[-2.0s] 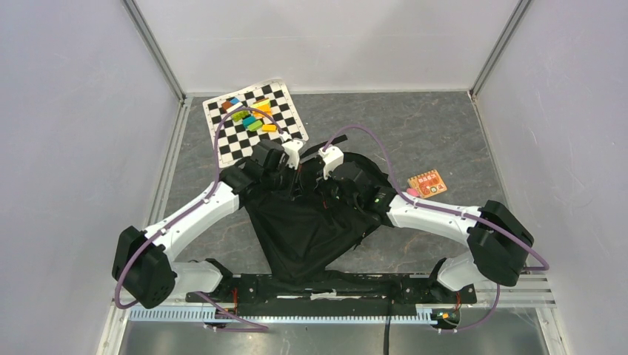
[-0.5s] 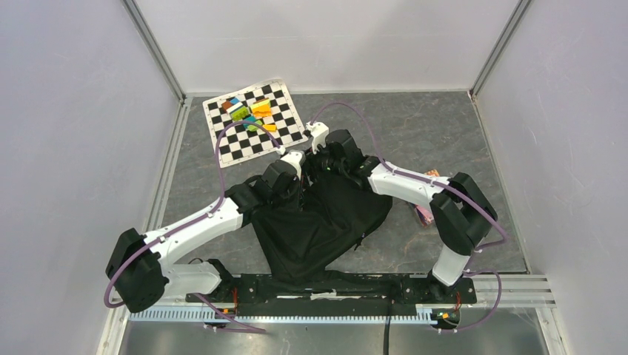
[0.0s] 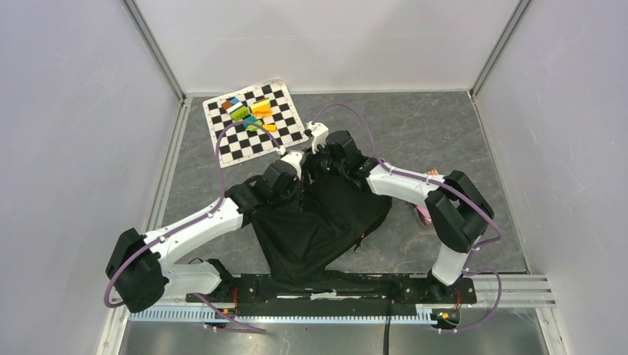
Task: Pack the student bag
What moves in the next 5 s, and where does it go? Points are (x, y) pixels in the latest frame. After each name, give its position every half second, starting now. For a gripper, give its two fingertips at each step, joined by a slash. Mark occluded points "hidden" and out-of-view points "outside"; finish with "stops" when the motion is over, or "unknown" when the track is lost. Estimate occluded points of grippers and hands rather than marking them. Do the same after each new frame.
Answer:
robot's left gripper: (304, 201)/(304, 201) (309, 204)/(309, 204) (330, 223)/(330, 223) (341, 241)/(341, 241) (301, 212)/(328, 213) (281, 215)/(308, 213) (285, 219)/(311, 216) (291, 211)/(318, 208) (293, 210)/(306, 208) (293, 208)/(293, 208) (293, 208)/(293, 208)
robot's right gripper: (296, 175)/(302, 170) (300, 171)/(300, 171) (302, 170)/(302, 170) (302, 169)/(302, 169) (309, 181)/(328, 163) (315, 213)/(329, 197) (331, 199)/(334, 197) (338, 202)/(339, 201) (336, 207)/(339, 205) (328, 210)/(339, 200) (313, 221)/(323, 210)

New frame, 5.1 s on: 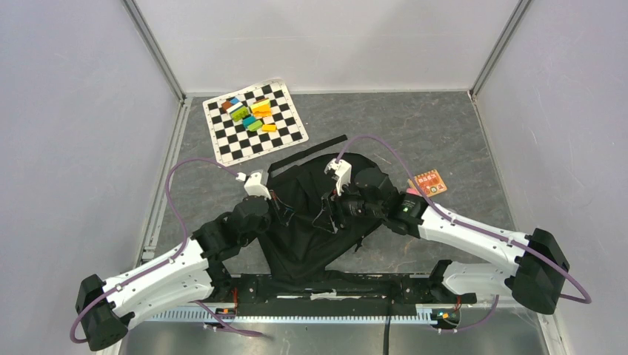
robot's left gripper: (293, 209)/(293, 209) (294, 209)/(294, 209) (282, 203)/(304, 201) (289, 208)/(315, 207) (300, 211)/(308, 211) (303, 212)/(303, 212) stops
robot's right gripper: (314, 223)/(324, 211) (312, 232)/(322, 221) (308, 233)/(315, 222) (309, 234)/(315, 221) (309, 236)/(314, 222) (313, 231)/(322, 215) (312, 213)/(328, 195) (321, 207)/(335, 194) (335, 196)/(340, 193) (338, 196)/(361, 179) (402, 198)/(429, 193)

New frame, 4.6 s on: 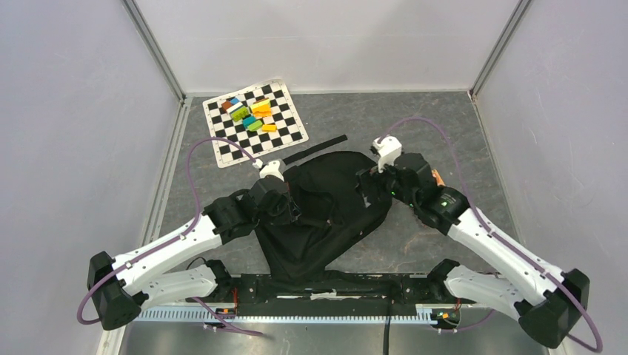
pink-capped pen tube: hidden (419, 207) (419, 207) (410, 192) (369, 171) (318, 188) (317, 197) (314, 199) (312, 200) stops
robot's right gripper: (357, 188)/(382, 174) (404, 202)/(431, 198) (404, 204)/(425, 200) (410, 198)/(421, 196) (350, 163)/(360, 159) (299, 191)/(307, 184) (308, 202)/(316, 195) (311, 206)/(329, 192) (303, 200)/(318, 187) (305, 202)/(311, 196) (304, 208)/(312, 201)

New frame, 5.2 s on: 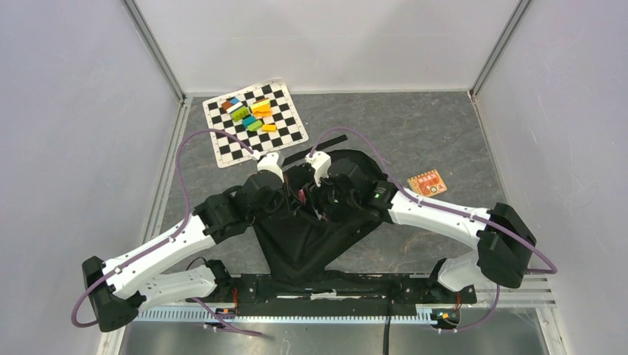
small clear round container: hidden hidden (446, 220) (446, 220) (444, 218) (438, 208) (385, 187) (314, 195) (307, 199) (304, 203) (301, 203)
robot's right gripper: (304, 209)/(314, 199) (325, 202)/(345, 186) (402, 187)/(432, 183) (442, 209)/(473, 217) (432, 218)/(458, 225) (436, 218)/(454, 222) (384, 174)/(400, 170) (314, 203)/(324, 191) (308, 208)/(318, 194) (302, 216)/(312, 197) (308, 207)/(320, 189)

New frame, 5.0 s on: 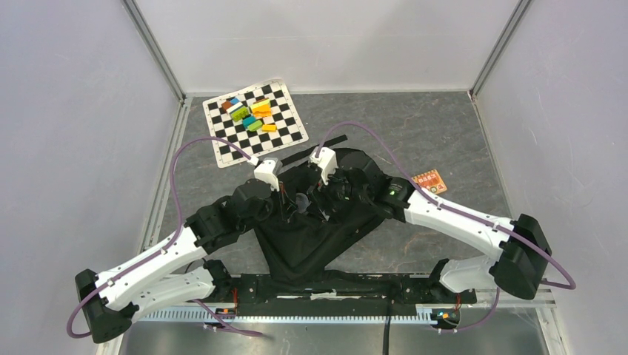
robot's right gripper: (307, 208)/(320, 188) (307, 199)/(311, 194) (288, 205)/(290, 202) (308, 200)/(325, 182) (398, 173)/(428, 174) (410, 194)/(436, 205) (413, 190)/(437, 204) (414, 179)/(436, 195) (421, 166)/(442, 182) (429, 161)/(451, 176) (423, 161)/(446, 174)

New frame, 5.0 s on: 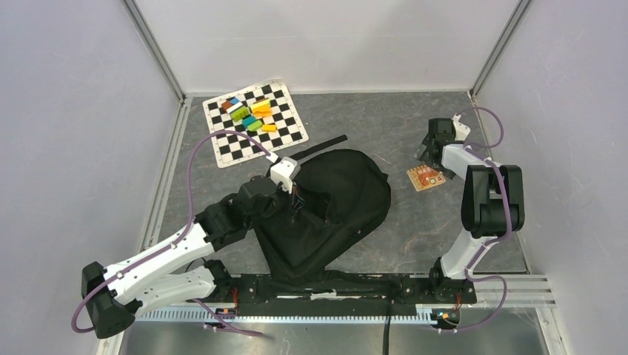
small orange spiral notebook: (426, 177) (426, 183) (430, 189) stops
robot's right gripper: (425, 160)/(448, 173) (413, 173)/(439, 180) (414, 188)/(441, 194) (419, 189)/(445, 195) (424, 188)/(448, 194) (421, 191)/(440, 195) (395, 168)/(415, 166) (420, 194)/(447, 198) (418, 194)/(443, 200) (419, 191)/(445, 195) (419, 190)/(441, 194)

